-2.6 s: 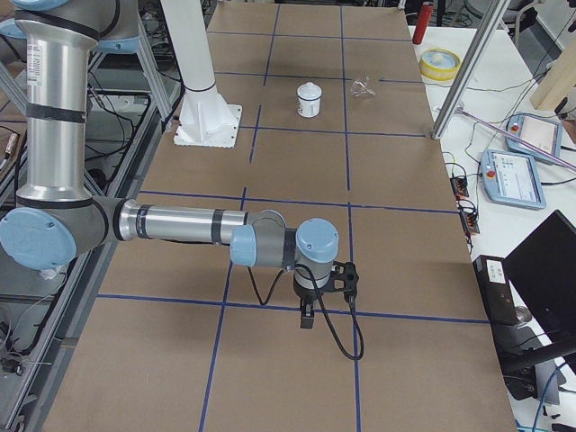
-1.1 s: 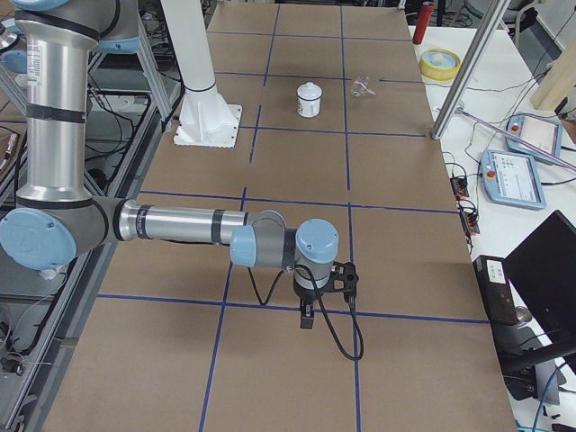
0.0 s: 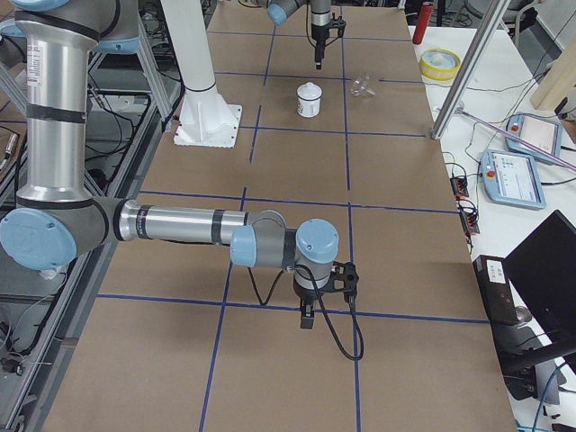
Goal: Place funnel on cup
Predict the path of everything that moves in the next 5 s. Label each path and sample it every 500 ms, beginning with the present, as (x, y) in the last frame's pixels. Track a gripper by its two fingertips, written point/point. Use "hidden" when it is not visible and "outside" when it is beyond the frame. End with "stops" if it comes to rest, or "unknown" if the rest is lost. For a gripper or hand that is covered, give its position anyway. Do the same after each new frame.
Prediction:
white round lid: (309, 90) (309, 90) (309, 90) (309, 90) (309, 90) (310, 86) (313, 76) (315, 74) (316, 74) (317, 78) (318, 83)
robot's left gripper: (319, 63)/(316, 73) (315, 75)/(312, 86) (312, 80)/(310, 89) (311, 84)/(309, 91) (310, 86)/(308, 92) (309, 87)/(308, 91) (310, 75)/(309, 79) (316, 58)/(315, 62) (316, 65)/(315, 68) (317, 74)/(316, 78) (320, 70)/(317, 80)

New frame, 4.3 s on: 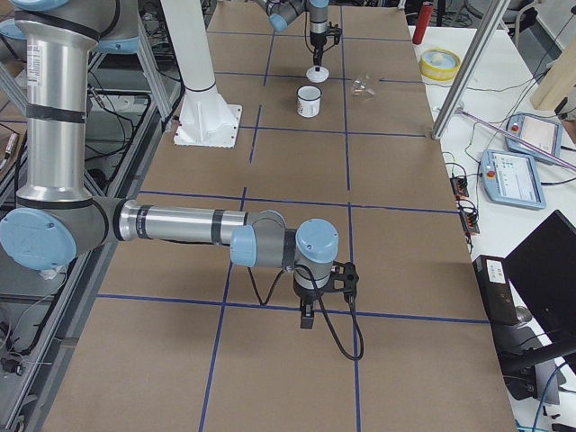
clear funnel: (361, 87) (361, 87) (361, 87) (361, 87) (361, 87) (361, 87) (361, 87) (360, 84) (358, 65) (356, 46) (332, 49)
robot's left gripper: (316, 71)/(315, 74) (318, 73)/(316, 80) (327, 65)/(325, 75) (342, 65)/(348, 72) (357, 74)/(369, 76) (361, 80)/(373, 80) (360, 84)/(371, 85) (363, 87)/(368, 87) (370, 72)/(371, 71) (355, 44)/(356, 44) (328, 44)/(328, 45)

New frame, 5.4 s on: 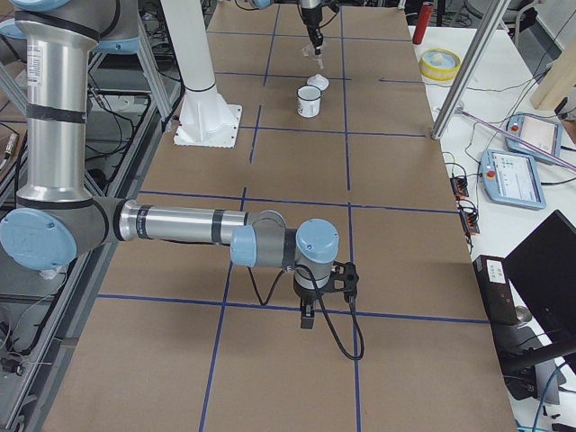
clear funnel: (313, 53) (307, 71) (305, 81) (306, 85) stops
robot's left gripper: (309, 69)/(310, 70) (306, 86)/(306, 87) (306, 86)/(307, 91) (304, 80)/(307, 94) (308, 75)/(311, 86) (333, 49)/(333, 59) (347, 18)/(343, 27) outside/(330, 7) outside/(319, 2) outside/(316, 2) outside/(314, 0)

